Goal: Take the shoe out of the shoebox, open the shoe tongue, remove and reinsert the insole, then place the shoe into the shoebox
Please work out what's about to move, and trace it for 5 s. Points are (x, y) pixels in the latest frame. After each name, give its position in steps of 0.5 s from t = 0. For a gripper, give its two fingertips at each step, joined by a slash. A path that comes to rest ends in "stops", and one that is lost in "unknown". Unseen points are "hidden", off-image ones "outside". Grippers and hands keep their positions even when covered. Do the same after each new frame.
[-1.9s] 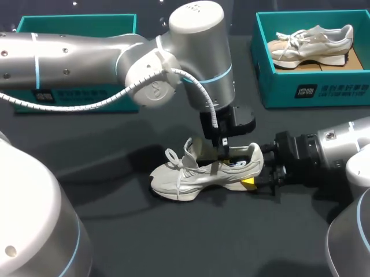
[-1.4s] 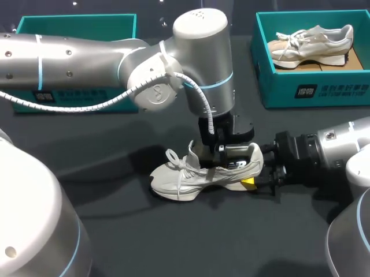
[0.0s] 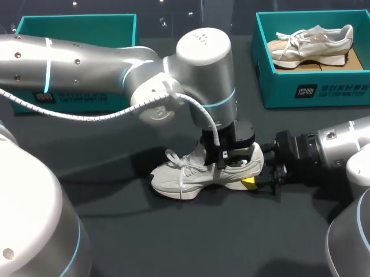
blue and black insole: (205, 175) (206, 171) (207, 167) (208, 164) (210, 161) (221, 159) (222, 159) (223, 159) (223, 159) (233, 151) (243, 143)
robot's left gripper: (224, 171)/(225, 171) (222, 163)/(222, 164) (219, 159)/(219, 159) (216, 153)/(216, 154) (217, 150)/(217, 150) (232, 150)/(232, 150) (235, 144)/(238, 158) (234, 150)/(238, 164) (237, 150)/(240, 160) (247, 149)/(248, 150) (256, 138)/(256, 140)

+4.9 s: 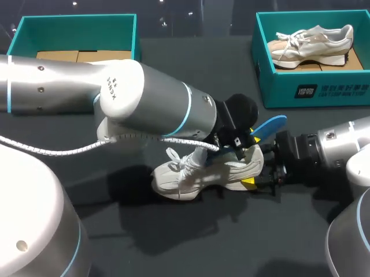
blue and black insole: (240, 145) (251, 135) (264, 123) (263, 120) (249, 112) (243, 106) (230, 110) (224, 102) (215, 100) (206, 99) (195, 100)
robot's left gripper: (257, 140)/(257, 141) (261, 133)/(262, 135) (281, 113)/(282, 115) (279, 106)/(281, 107) (262, 93)/(263, 94) (258, 90)/(260, 91) (246, 96)/(247, 97) (244, 83)/(245, 84) (231, 78)/(232, 79) (223, 78)/(223, 78) (204, 80)/(204, 81)

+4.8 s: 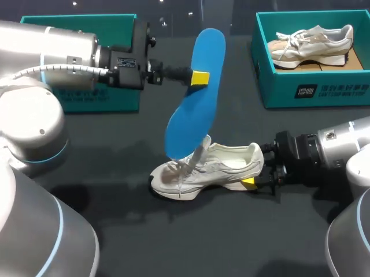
blue and black insole: (195, 99) (194, 103) (189, 106) (185, 106) stops
robot's left gripper: (208, 78)/(209, 78) (203, 83)/(204, 83) (197, 85)/(197, 85) (192, 86)/(192, 86) stops
robot's right gripper: (243, 182)/(242, 160) (243, 182)/(242, 160) (243, 182)/(242, 160) (243, 182)/(242, 160) (243, 182)/(242, 160) (245, 184)/(245, 159) (252, 180)/(251, 156) (253, 171)/(253, 147) (252, 170)/(252, 147) (244, 164)/(246, 139) (234, 154)/(235, 131)

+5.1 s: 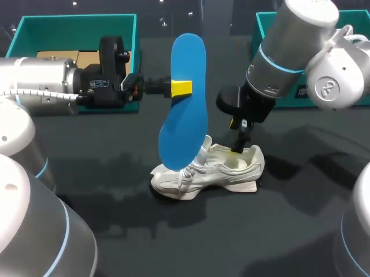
white sneaker: (207, 172) (207, 172) (207, 172) (207, 170) (206, 168) (205, 165) (207, 162) (210, 159) (209, 159) (207, 158) (205, 158)
robot's right gripper: (231, 155)/(232, 131) (221, 159)/(223, 136) (218, 162)/(220, 146) (215, 164)/(217, 155) (215, 164)/(216, 163) (212, 159)/(213, 158) (221, 159)/(221, 158) (221, 153)/(222, 153) (219, 156)/(220, 155) (216, 154)/(217, 154) (214, 158)/(215, 158)

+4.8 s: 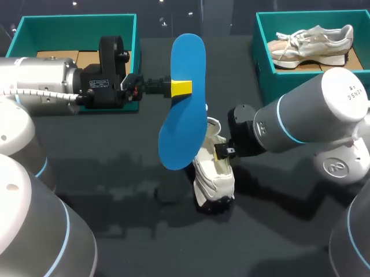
white sneaker: (206, 158) (204, 158) (202, 159) (200, 160) stops
blue and black insole: (185, 106) (185, 106) (185, 106) (185, 106) (185, 106) (185, 106) (185, 106) (185, 106) (185, 106) (182, 87) (183, 77)
robot's left gripper: (192, 86)/(192, 86) (192, 86)/(192, 86) (192, 86)/(192, 86) (192, 86)/(192, 86) (192, 86)/(192, 86) (192, 86)/(192, 86) (192, 86)/(192, 86) (192, 86)/(192, 86) (192, 86)/(192, 86) (186, 71)/(186, 73) (187, 71)/(187, 74)
robot's right gripper: (215, 157)/(216, 157) (213, 159)/(214, 159) (213, 161)/(214, 161) (209, 160)/(210, 160) (199, 159)/(217, 160) (196, 151)/(224, 153) (208, 149)/(231, 151) (216, 139)/(237, 145) (231, 132)/(245, 138) (237, 112)/(244, 124) (239, 108)/(245, 122)

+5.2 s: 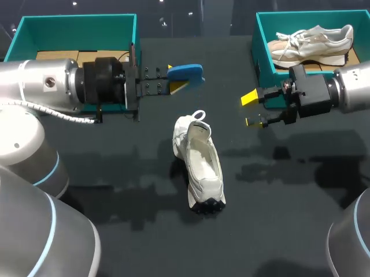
blue and black insole: (186, 77) (189, 87) (192, 91) (200, 95) (208, 97) (211, 100) (212, 100) (213, 102) (214, 107) (213, 111) (213, 115)
robot's left gripper: (189, 78)/(189, 81) (196, 96)/(195, 98) (197, 99)/(197, 100) (208, 107)/(207, 109) (217, 111)/(216, 112) (219, 113)/(218, 114) (221, 115)/(221, 117) (221, 113)/(219, 119) (193, 93)/(182, 116) (181, 87)/(168, 112) (178, 60)/(159, 88)
robot's right gripper: (241, 103)/(245, 121) (248, 86)/(248, 109) (247, 85)/(247, 108) (234, 81)/(235, 102) (222, 87)/(221, 103) (215, 91)/(214, 99) (210, 95)/(210, 99) (210, 98)/(210, 100) (212, 105)/(212, 106) (212, 106)/(212, 108) (210, 113)/(210, 114)

